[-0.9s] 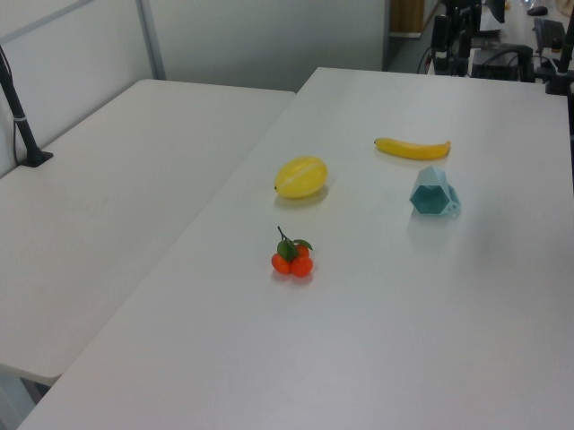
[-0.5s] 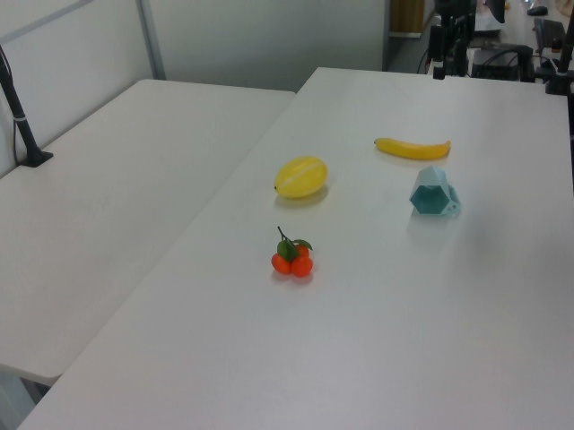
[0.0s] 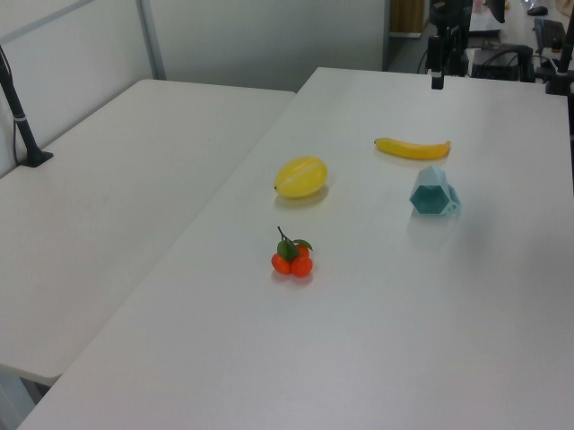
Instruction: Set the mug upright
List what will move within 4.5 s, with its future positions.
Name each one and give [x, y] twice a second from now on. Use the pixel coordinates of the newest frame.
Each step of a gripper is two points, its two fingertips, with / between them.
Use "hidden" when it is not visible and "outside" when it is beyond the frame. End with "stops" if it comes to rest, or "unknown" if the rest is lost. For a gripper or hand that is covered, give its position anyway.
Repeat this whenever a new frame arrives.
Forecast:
light teal faceted mug: [434, 192] [434, 192] [434, 192] [434, 192] [434, 192] [433, 188] [431, 182] [412, 180] [397, 191] [396, 193]
robot gripper: [437, 88]/[450, 73] [430, 121]/[438, 97] [423, 152]/[426, 127] [422, 180]/[424, 154] [429, 192]/[429, 168] [428, 188]/[429, 177] [429, 173]/[430, 166] [414, 165]/[418, 159] [401, 170]/[409, 162] [391, 168]/[411, 150]

